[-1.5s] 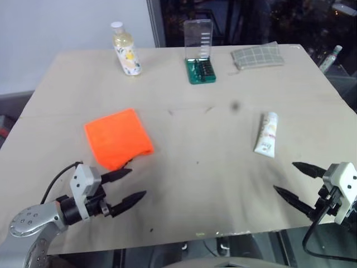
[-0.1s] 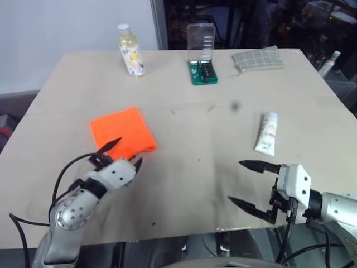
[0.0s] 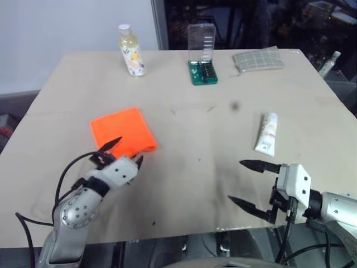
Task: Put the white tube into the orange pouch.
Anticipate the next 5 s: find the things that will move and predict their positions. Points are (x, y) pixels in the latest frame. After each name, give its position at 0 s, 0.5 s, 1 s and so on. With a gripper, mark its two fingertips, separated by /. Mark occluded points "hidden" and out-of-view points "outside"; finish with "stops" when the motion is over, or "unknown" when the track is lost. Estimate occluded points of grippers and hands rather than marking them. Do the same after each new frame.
orange drawstring pouch: (123, 136) (123, 135) (123, 135) (121, 133) (119, 131) (118, 130) (118, 128) (136, 133) (148, 133) (155, 133) (158, 133)
white tube: (267, 134) (267, 134) (267, 134) (267, 134) (267, 134) (267, 134) (267, 134) (267, 134) (267, 134) (253, 140) (221, 156)
left gripper: (123, 136)/(143, 155) (127, 135)/(143, 151) (131, 133)/(144, 146) (126, 132)/(138, 145) (118, 133)/(130, 147) (115, 134)/(127, 146) (113, 135)/(123, 144) (141, 131)/(144, 134) (155, 124)/(158, 126) (164, 122)/(166, 123) (168, 124)/(170, 126)
right gripper: (239, 162)/(228, 195) (239, 161)/(228, 195) (239, 160)/(228, 194) (240, 159)/(228, 193) (239, 158)/(227, 192) (238, 158)/(226, 191) (237, 158)/(225, 191) (241, 151)/(227, 179) (262, 131)/(240, 143) (259, 135)/(243, 141) (220, 138)/(213, 147)

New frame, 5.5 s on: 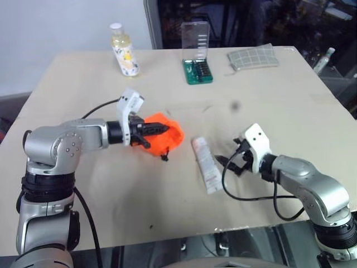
orange drawstring pouch: (160, 134) (160, 134) (159, 134) (157, 133) (167, 134) (177, 128) (186, 123) (199, 115) (203, 119) (201, 118) (202, 116)
white tube: (207, 165) (210, 162) (202, 162) (194, 151) (189, 143) hidden hidden hidden hidden (206, 122) (205, 119)
left gripper: (167, 126)/(170, 128) (167, 128)/(169, 130) (166, 127)/(168, 129) (168, 126)/(170, 128) (179, 138)/(181, 141) (189, 120)/(191, 122) (199, 102)/(201, 104) (204, 88)/(206, 89) (209, 90)/(211, 92) (206, 91)/(208, 93) (205, 90)/(208, 92)
right gripper: (233, 140)/(214, 156) (217, 156)/(200, 170) (207, 158)/(200, 165) (202, 147)/(196, 156) (195, 142)/(190, 147) (208, 125)/(198, 131) (221, 109)/(206, 115) (227, 117)/(209, 126) (229, 129)/(211, 140) (223, 133)/(213, 140) (215, 139)/(209, 143)

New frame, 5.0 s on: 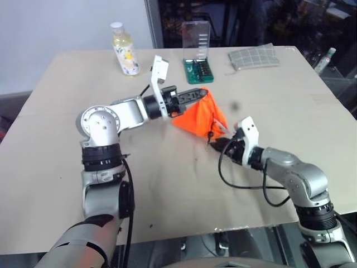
orange drawstring pouch: (202, 116) (201, 115) (200, 114) (203, 114) (206, 115) (216, 109) (220, 115) (222, 116) (221, 116) (220, 117) (224, 119)
left gripper: (205, 90)/(208, 92) (207, 90)/(209, 92) (206, 90)/(208, 92) (205, 88)/(208, 89) (206, 89)/(208, 90) (207, 86)/(213, 93) (228, 44)/(237, 57) (236, 40)/(245, 52) (241, 56)/(245, 60) (226, 92)/(228, 97) (214, 100)/(219, 110)
right gripper: (215, 139)/(209, 143) (208, 142)/(199, 148) (199, 140)/(197, 143) (210, 106)/(209, 109) (225, 63)/(223, 66) (245, 5)/(243, 8) (238, 19)/(236, 22) (239, 26)/(236, 29) (242, 19)/(239, 21) (252, 12)/(248, 13) (264, 70)/(253, 79)

